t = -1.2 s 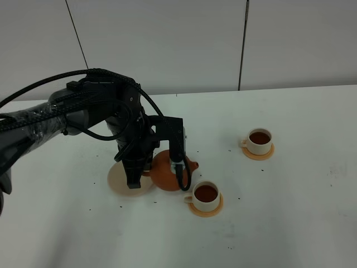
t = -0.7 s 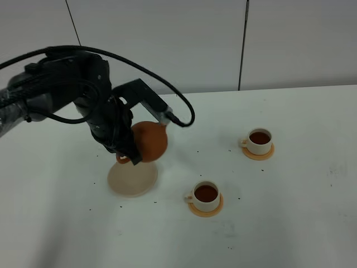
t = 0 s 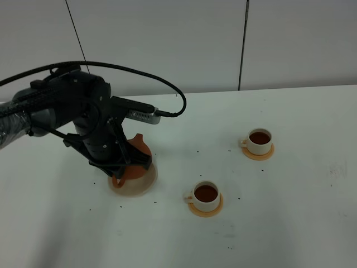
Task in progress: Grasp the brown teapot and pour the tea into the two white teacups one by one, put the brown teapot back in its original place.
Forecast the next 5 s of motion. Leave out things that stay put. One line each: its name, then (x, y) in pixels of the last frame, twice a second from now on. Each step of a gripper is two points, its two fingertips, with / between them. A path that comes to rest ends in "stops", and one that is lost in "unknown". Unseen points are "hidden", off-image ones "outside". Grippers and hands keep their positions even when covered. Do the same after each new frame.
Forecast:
brown teapot: (132, 160) (134, 162) (129, 167) (126, 169) stops
black robot gripper: (111, 176)/(119, 179) (116, 179)/(124, 182) (110, 184)/(118, 187) (106, 186)/(114, 187) (106, 187)/(113, 190) (106, 186)/(114, 189) (104, 184)/(117, 189) (96, 176)/(119, 182) (58, 183)/(84, 192) (31, 208)/(58, 219) outside

